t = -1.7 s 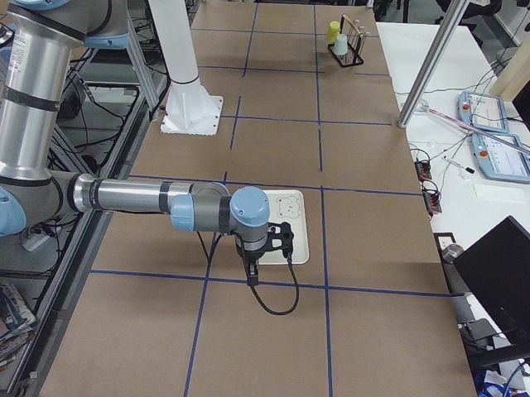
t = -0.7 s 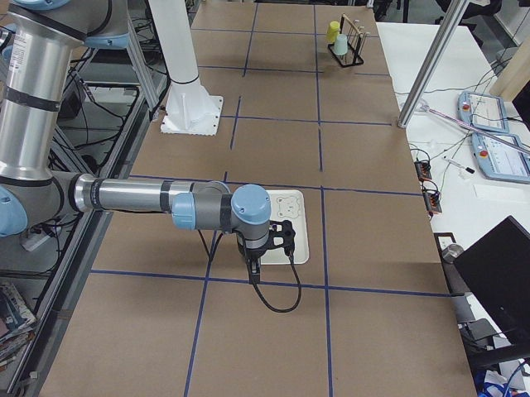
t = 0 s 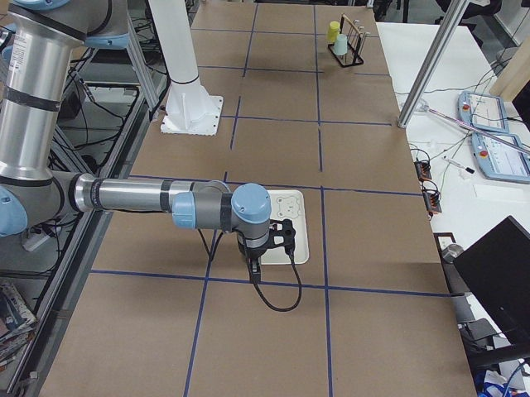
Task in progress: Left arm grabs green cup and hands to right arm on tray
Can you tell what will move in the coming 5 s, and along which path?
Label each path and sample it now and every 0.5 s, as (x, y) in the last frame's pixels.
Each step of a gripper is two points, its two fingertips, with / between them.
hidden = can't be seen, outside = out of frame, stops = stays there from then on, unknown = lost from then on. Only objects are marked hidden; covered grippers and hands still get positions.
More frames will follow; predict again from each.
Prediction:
robot's left gripper: outside outside/(314, 1) (323, 4)/(327, 10) (336, 12)/(342, 21) (343, 25)/(349, 34) (346, 33)/(352, 42) (345, 36)/(350, 45) (343, 35)/(347, 45) (341, 36)/(346, 46) (341, 37)/(346, 47) (340, 40)/(344, 50)

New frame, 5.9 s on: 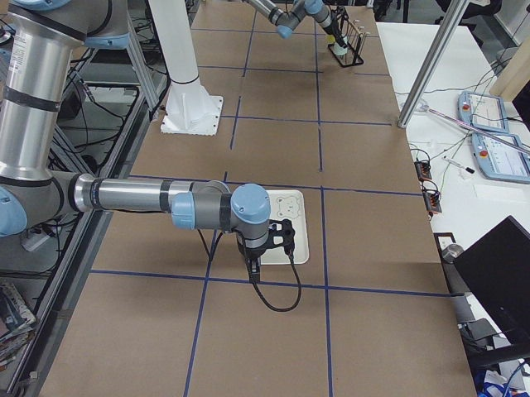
pale green cup: (340, 45) (340, 45) (339, 45) (341, 36) (344, 26) (342, 27) (339, 33) (328, 43) (315, 53) (308, 56) (302, 59)
robot's left gripper: (339, 41)/(343, 51) (340, 42)/(343, 50) (339, 43)/(341, 50) (336, 38)/(339, 45) (342, 25)/(345, 31) (346, 15)/(349, 20) (341, 25)/(346, 27) (328, 46)/(334, 46) (312, 58)/(318, 55) (303, 64)/(309, 59) (299, 65)/(306, 60)
robot's right gripper: (252, 248)/(254, 277) (253, 248)/(254, 277) (253, 248)/(255, 276) (253, 248)/(255, 277) (253, 249)/(254, 277) (254, 246)/(256, 275) (262, 234)/(265, 262) (275, 205)/(278, 233) (284, 160)/(287, 186) (287, 133)/(290, 159) (290, 116)/(292, 142)

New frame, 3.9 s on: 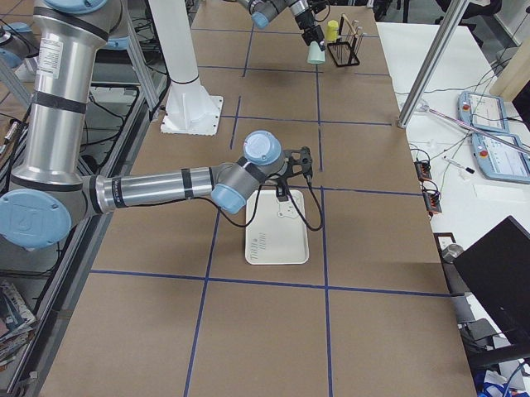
pale green cup: (316, 53) (310, 56) (303, 59) (296, 59) (287, 55) (280, 53) (278, 56) (278, 56) (278, 57) (276, 58) (274, 60)
robot's left gripper: (315, 56)/(321, 54) (304, 63)/(310, 58) (300, 65)/(306, 60) (297, 64)/(303, 57) (287, 60)/(292, 50) (281, 62)/(286, 51) (280, 64)/(284, 53) (279, 64)/(284, 53) (277, 66)/(282, 55) (274, 68)/(279, 57) (272, 70)/(277, 59)
robot's right gripper: (283, 169)/(286, 194) (286, 137)/(289, 163) (290, 120)/(293, 146) (280, 95)/(281, 119) (267, 68)/(267, 91) (257, 56)/(256, 78) (264, 48)/(262, 69) (270, 46)/(268, 66) (274, 43)/(272, 64) stops

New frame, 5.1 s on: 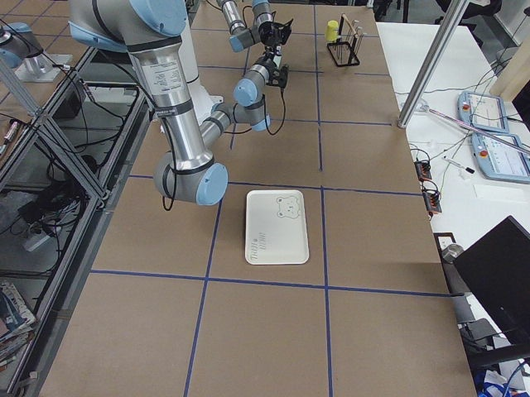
pale green cup: (274, 60) (274, 60) (274, 60) (274, 60) (274, 60) (273, 60) (279, 64) (286, 69) (292, 77) (296, 100) (296, 129)
robot's left gripper: (272, 70)/(277, 59) (272, 70)/(277, 59) (272, 70)/(277, 59) (271, 67)/(276, 56) (271, 67)/(276, 56) (271, 68)/(278, 52) (280, 61)/(287, 44) (301, 58)/(308, 44) (311, 49)/(317, 47) (299, 28)/(299, 35) (294, 5)/(290, 13)
robot's right gripper: (277, 42)/(275, 62) (277, 43)/(276, 58) (277, 43)/(275, 57) (277, 47)/(276, 56) (276, 49)/(275, 54) (275, 51)/(275, 52) (273, 52)/(273, 53) (278, 59)/(278, 60) (296, 75)/(296, 76) (294, 94)/(294, 95) (297, 125)/(297, 126)

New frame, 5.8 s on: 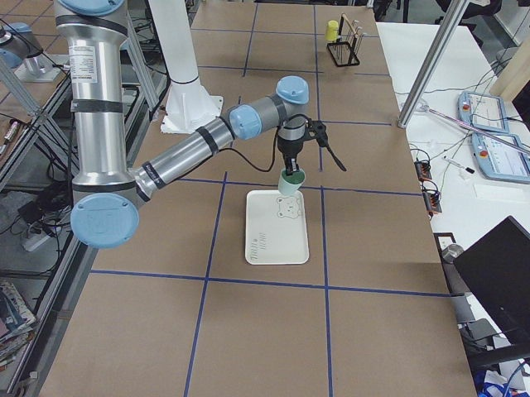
pale green cup: (291, 182) (289, 198) (286, 209) (282, 218) stops
robot's right gripper: (288, 175)/(289, 176) (287, 191)/(287, 192) (283, 199)/(283, 200) (280, 209)/(280, 210) (279, 208)/(280, 214) (280, 191)/(284, 209) (281, 196)/(288, 217) (266, 232)/(272, 257) (254, 249)/(256, 277) stops

